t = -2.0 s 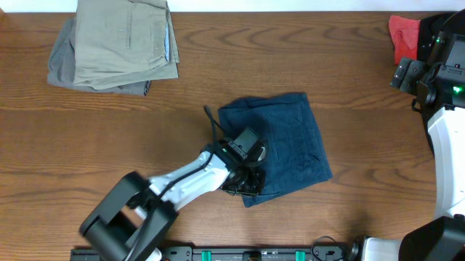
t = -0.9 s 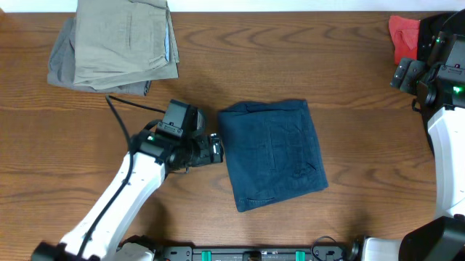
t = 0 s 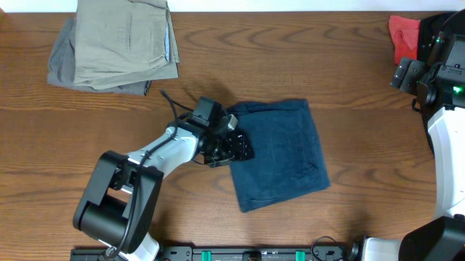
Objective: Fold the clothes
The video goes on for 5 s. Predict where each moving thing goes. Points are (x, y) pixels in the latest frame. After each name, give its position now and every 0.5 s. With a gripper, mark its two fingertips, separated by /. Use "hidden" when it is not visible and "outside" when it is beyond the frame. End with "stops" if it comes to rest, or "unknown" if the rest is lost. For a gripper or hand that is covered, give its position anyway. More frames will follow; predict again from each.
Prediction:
folded navy blue shorts: (275, 153) (270, 145) (225, 107) (172, 59) (148, 46) (155, 56) (189, 91) (231, 126) (254, 155) (248, 153) (248, 152)
robot's left gripper: (236, 160)/(254, 157) (242, 158)/(243, 158) (196, 109)/(197, 109) (160, 56)/(160, 56) (133, 38)/(134, 39) (149, 48)/(150, 48) (172, 101)/(172, 101) (224, 140)/(225, 140) (230, 182)/(240, 184) (167, 160)/(197, 150) (185, 159)/(212, 146)

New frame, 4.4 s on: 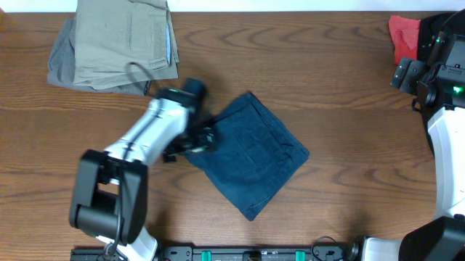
folded navy blue shorts: (248, 154) (248, 152) (248, 151) (239, 134) (217, 95) (192, 65) (160, 48) (151, 42) (138, 36) (124, 38) (123, 39)
robot's left gripper: (177, 160)/(208, 153) (181, 160)/(208, 147) (192, 167)/(215, 151) (196, 136)/(199, 134) (173, 84)/(176, 84) (157, 54)/(160, 54) (122, 36)/(125, 36) (108, 20)/(113, 21) (89, 13)/(94, 14) (57, 21)/(87, 24) (68, 20)/(105, 23)

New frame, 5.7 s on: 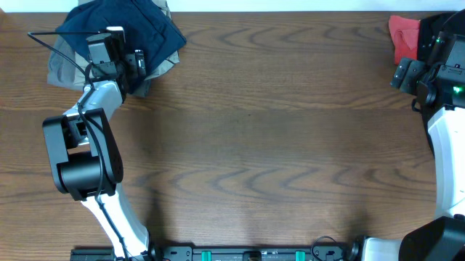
robot's left gripper: (104, 55)/(137, 54) (75, 29)/(113, 26) (97, 68)/(129, 63) (81, 40)/(116, 34) (72, 52)/(105, 44) (68, 55)/(100, 44) (75, 61)/(107, 40) (102, 142)/(135, 122) (117, 176)/(148, 155) (123, 175)/(157, 161) (136, 143)/(174, 147)

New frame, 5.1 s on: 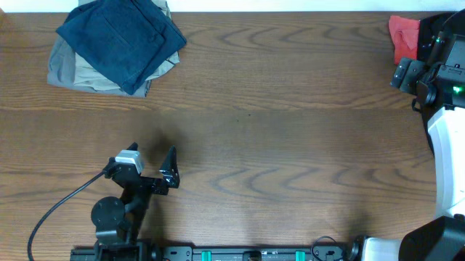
robot's left gripper: (137, 143)/(174, 147) (126, 143)/(164, 144) (124, 147)/(161, 145) stops
robot's right gripper: (406, 70)/(448, 83) (406, 70)/(448, 83) (406, 70)/(448, 83) (406, 70)/(448, 83) (406, 70)/(448, 83) (406, 70)/(448, 83) (409, 52)/(461, 65) (445, 89)/outside (415, 144)/outside (356, 138)/(402, 135) (340, 140)/(383, 134)

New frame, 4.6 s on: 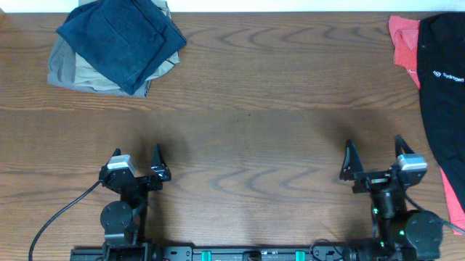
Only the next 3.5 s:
robot's right gripper: (350, 139)/(395, 135) (340, 140)/(383, 134) (335, 142)/(376, 136) (330, 149)/(368, 143) stops

